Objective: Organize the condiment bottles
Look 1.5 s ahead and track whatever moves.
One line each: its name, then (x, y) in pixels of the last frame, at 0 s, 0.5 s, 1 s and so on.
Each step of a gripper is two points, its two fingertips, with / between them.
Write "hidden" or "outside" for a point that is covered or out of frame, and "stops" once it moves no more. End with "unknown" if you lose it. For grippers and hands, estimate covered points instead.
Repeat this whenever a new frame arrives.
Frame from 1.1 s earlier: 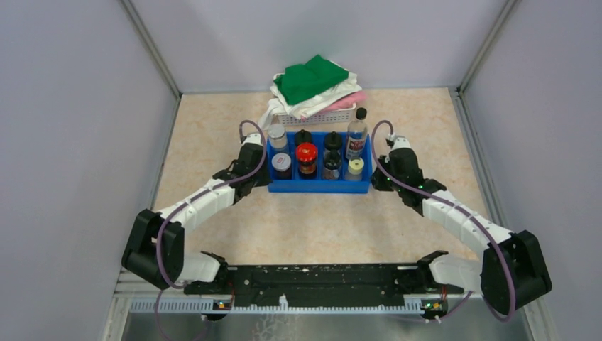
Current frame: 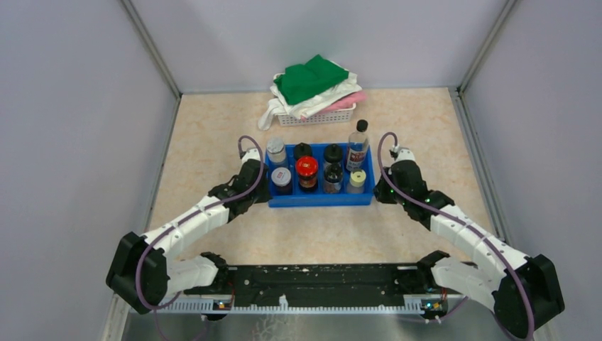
robot's left gripper: (266, 192)/(268, 192) (255, 191)/(272, 189) (241, 165)/(270, 164) (232, 156)/(262, 157)
robot's right gripper: (375, 190)/(376, 190) (377, 191)/(388, 192) (372, 163)/(396, 162) (377, 160)/(403, 156)

